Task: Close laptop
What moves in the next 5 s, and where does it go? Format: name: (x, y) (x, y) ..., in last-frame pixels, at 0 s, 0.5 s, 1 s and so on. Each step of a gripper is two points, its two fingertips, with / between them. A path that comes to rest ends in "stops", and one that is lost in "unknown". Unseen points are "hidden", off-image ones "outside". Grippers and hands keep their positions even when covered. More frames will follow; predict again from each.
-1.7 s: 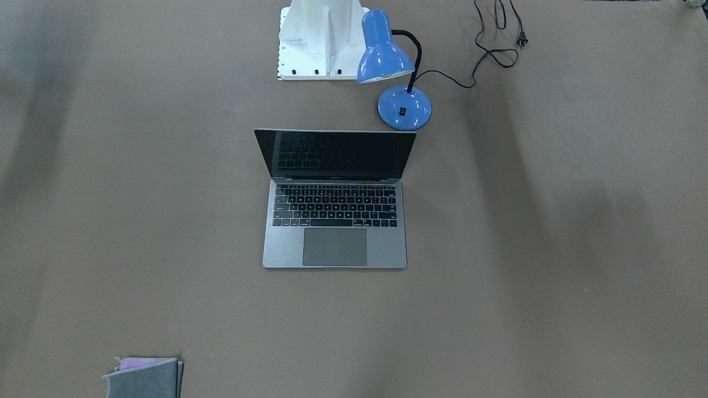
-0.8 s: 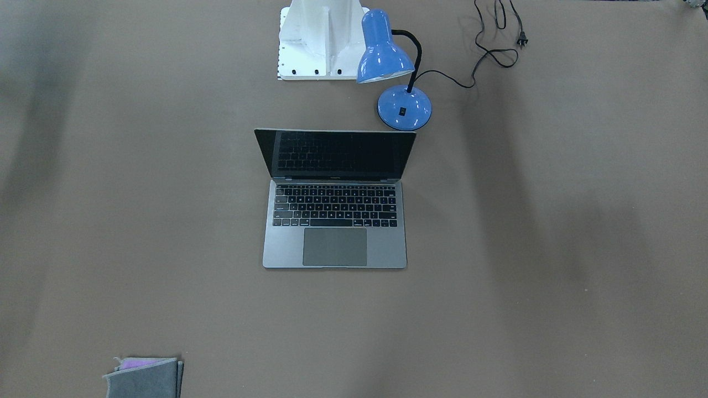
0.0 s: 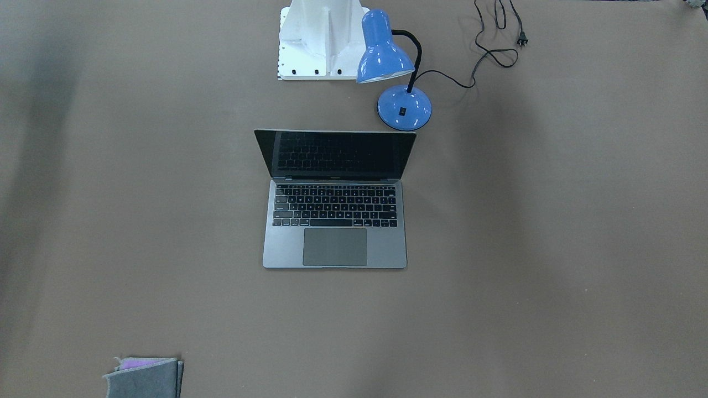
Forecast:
robot's left gripper: outside outside outside/(665, 126) (573, 144)/(541, 120) (501, 132)/(470, 107) (458, 122)/(437, 107) (424, 112)/(424, 112) (414, 111)/(414, 111) (403, 120)/(403, 120) (396, 124)/(396, 124) (393, 131)/(393, 131)
robot's right gripper: outside outside (13, 103)/outside (105, 78)/(64, 86) (195, 71)/(154, 71) (235, 62)/(205, 62) (238, 65)/(238, 65) (265, 76)/(265, 76) (273, 90)/(273, 90) (281, 116)/(281, 116) (286, 132)/(286, 132)

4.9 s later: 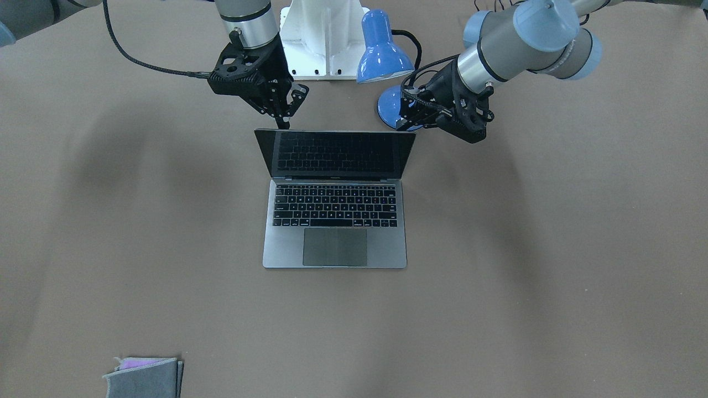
gray laptop: (335, 198) (335, 209) (335, 217) stops
robot's left gripper: (393, 130)/(393, 130) (388, 142)/(388, 142) (387, 168)/(387, 168) (386, 197)/(386, 197) (390, 222)/(390, 222) (396, 242)/(396, 242) (399, 254)/(399, 254) (396, 255)/(396, 255) (405, 247)/(405, 247) (483, 213)/(471, 209) (639, 188)/(588, 173)
robot's right gripper: (286, 131)/(286, 131) (286, 150)/(286, 150) (284, 172)/(284, 172) (292, 193)/(292, 193) (290, 213)/(290, 213) (289, 233)/(289, 233) (286, 243)/(286, 243) (285, 245)/(285, 245) (261, 249)/(261, 249) (164, 241)/(160, 241) (51, 218)/(9, 221)

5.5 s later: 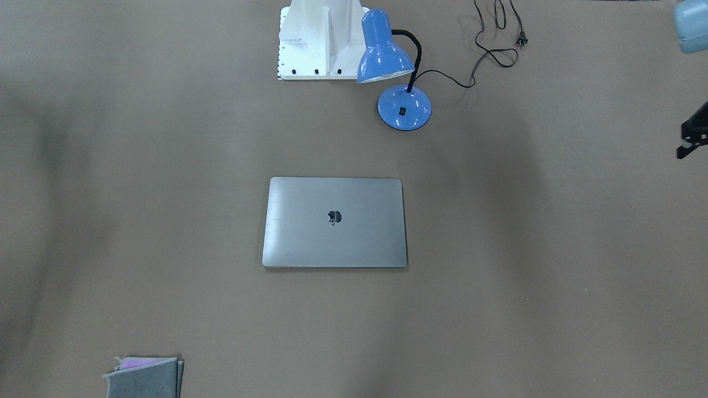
robot's left gripper: outside/(683, 147) outside outside outside outside outside outside stops

